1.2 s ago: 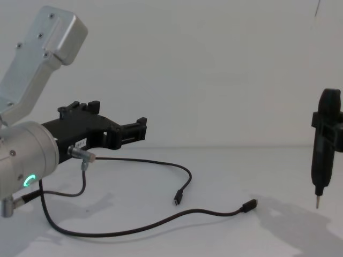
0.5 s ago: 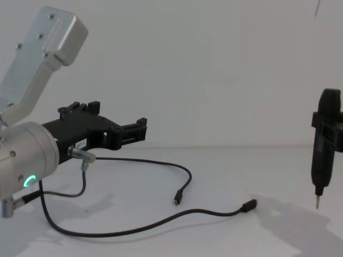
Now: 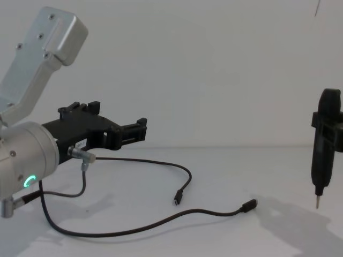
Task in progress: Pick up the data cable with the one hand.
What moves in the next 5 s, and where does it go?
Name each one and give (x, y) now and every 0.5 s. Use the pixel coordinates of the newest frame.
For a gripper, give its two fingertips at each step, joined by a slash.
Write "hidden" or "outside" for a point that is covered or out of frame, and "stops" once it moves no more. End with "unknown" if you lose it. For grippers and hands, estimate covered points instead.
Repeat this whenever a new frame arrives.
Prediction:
left gripper: (143, 126)/(95, 109) (153, 128)/(107, 109) (164, 134)/(122, 114) (175, 154)/(140, 132) (182, 173)/(149, 150) (188, 188)/(157, 165) (194, 202)/(166, 180) (201, 217)/(175, 194) (199, 217)/(179, 199) (196, 212)/(183, 200) (192, 208)/(187, 202)

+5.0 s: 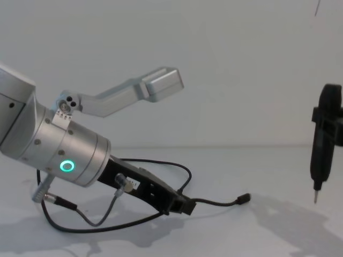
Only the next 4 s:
black data cable: (128, 195) (127, 190) (125, 185) (124, 182) stops
black test pen: (325, 139) (319, 116) (313, 93) (306, 82) (297, 89) (289, 96) (284, 100) (281, 102) (280, 103)
left gripper: (192, 208)/(187, 202) (184, 196)/(180, 191) (177, 184)/(173, 179) (172, 177)/(168, 172) (170, 177)/(167, 171) stops
right gripper: (323, 120)/(315, 115) (318, 94)/(311, 91) (314, 67)/(308, 67) (307, 54)/(302, 55) (298, 62)/(293, 63) (288, 70)/(284, 70) (283, 74)/(279, 75) (281, 76)/(277, 77) (279, 78)/(275, 78)

